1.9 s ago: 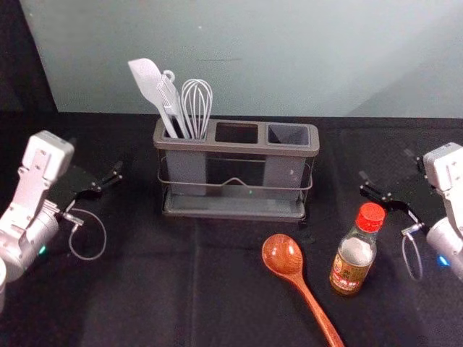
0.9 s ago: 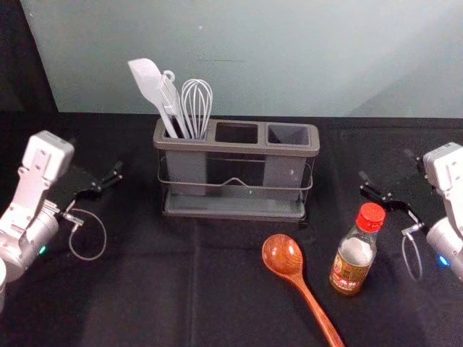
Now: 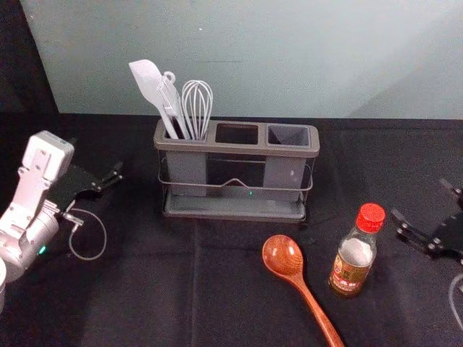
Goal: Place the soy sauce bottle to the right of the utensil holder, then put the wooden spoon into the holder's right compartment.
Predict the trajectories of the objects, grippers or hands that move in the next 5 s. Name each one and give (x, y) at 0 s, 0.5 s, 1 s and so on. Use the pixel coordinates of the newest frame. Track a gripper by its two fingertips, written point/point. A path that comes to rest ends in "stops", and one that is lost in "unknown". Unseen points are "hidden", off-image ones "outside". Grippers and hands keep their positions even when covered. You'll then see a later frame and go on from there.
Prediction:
soy sauce bottle with red cap: (356, 252) (356, 252) (356, 252) (356, 252) (356, 252) (357, 247) (359, 234) (363, 195) (353, 172) (345, 172) (337, 172)
robot's right gripper: (396, 216)/(442, 186) (427, 235)/outside (388, 252)/(424, 215) (347, 238)/(379, 203) (336, 229)/(368, 197) (347, 224)/(365, 207) (353, 201)/(368, 188) (361, 155)/(377, 146) (350, 130)/(366, 123) (340, 128)/(356, 122) (332, 130)/(354, 123)

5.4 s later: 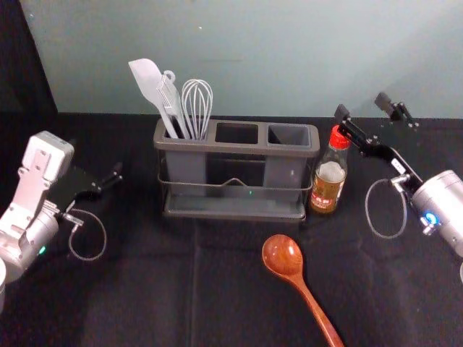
robot's right gripper: (339, 111)/(377, 98) (334, 115)/(379, 94) (309, 152)/(351, 124) (280, 217)/(317, 185) (274, 245)/(309, 214) (275, 243)/(309, 212) (273, 260)/(307, 227) (275, 278)/(310, 247) (273, 279)/(306, 248) (269, 272)/(302, 243) (266, 264)/(301, 238)

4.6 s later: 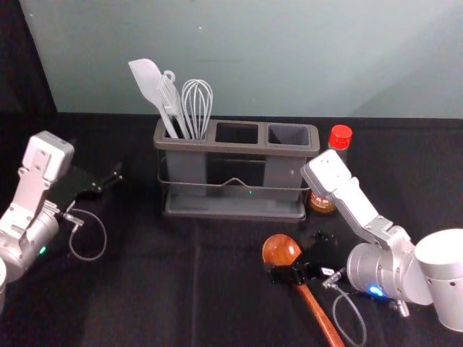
wooden spoon: (302, 288) (302, 288) (302, 288) (302, 288) (302, 288) (302, 287) (302, 286) (319, 271) (331, 244) (339, 238) (339, 236)
robot's right gripper: (268, 271)/(302, 242) (265, 264)/(300, 238) (263, 268)/(297, 241) (260, 270)/(295, 243) (260, 271)/(294, 244) (261, 273)/(295, 246) (264, 267)/(293, 244) (275, 247)/(304, 218) (291, 219)/(324, 181) (302, 215)/(338, 176) (303, 213)/(338, 175)

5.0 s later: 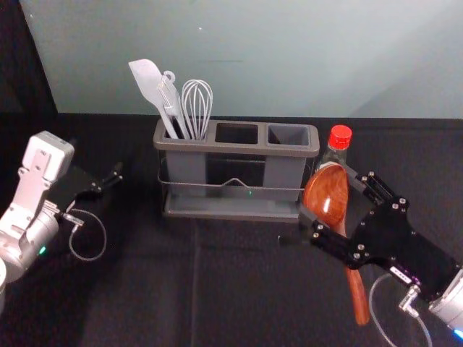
wooden spoon: (339, 236) (339, 220) (321, 170) (312, 128) (304, 88) (299, 80) (294, 81) (290, 82) (287, 98) (285, 117) (283, 131)
robot's right gripper: (303, 213)/(338, 175) (305, 194)/(343, 155) (286, 146)/(322, 107) (276, 105)/(312, 69) (271, 63)/(308, 27) (258, 29)/outside (258, 27)/outside (262, 47)/(302, 18) (264, 80)/(302, 53) (267, 97)/(304, 71) (265, 107)/(301, 81)

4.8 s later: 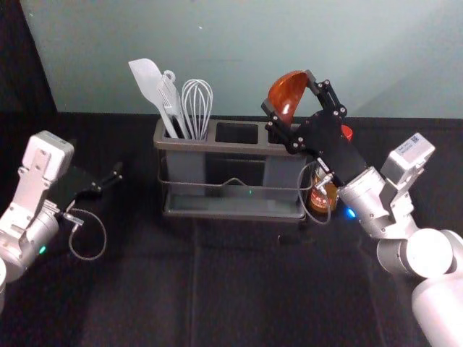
robot's right gripper: (265, 104)/(301, 77) (266, 108)/(303, 82) (266, 103)/(311, 72) (273, 94)/(321, 62) (292, 122)/(341, 89) (362, 164)/(411, 140) (385, 184)/(432, 165) (372, 158)/(416, 139) (358, 154)/(401, 132) stops

